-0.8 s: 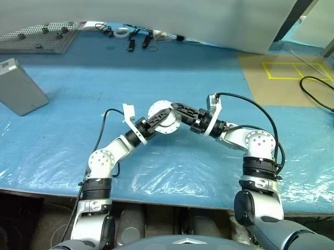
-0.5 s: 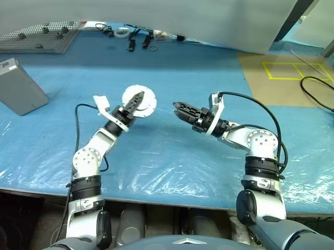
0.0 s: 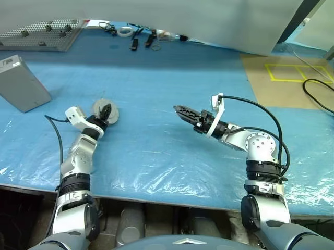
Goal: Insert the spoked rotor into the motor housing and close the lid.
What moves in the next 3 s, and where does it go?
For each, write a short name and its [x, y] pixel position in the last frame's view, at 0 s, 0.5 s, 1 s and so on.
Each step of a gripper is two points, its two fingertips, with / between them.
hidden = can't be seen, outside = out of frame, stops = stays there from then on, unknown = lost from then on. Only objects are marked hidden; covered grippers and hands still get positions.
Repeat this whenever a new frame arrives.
round motor housing: [105, 112] [111, 115] [105, 121] [108, 121] [102, 123] stops
left gripper: [110, 104]/[109, 111] [117, 106]/[115, 113] [97, 128]/[85, 132] [105, 112]/[121, 121] [147, 126]/[158, 141] stops
right gripper: [173, 107]/[176, 111] [172, 110]/[174, 114] [173, 111]/[176, 115] [175, 122]/[176, 124] [179, 135]/[185, 124] stops

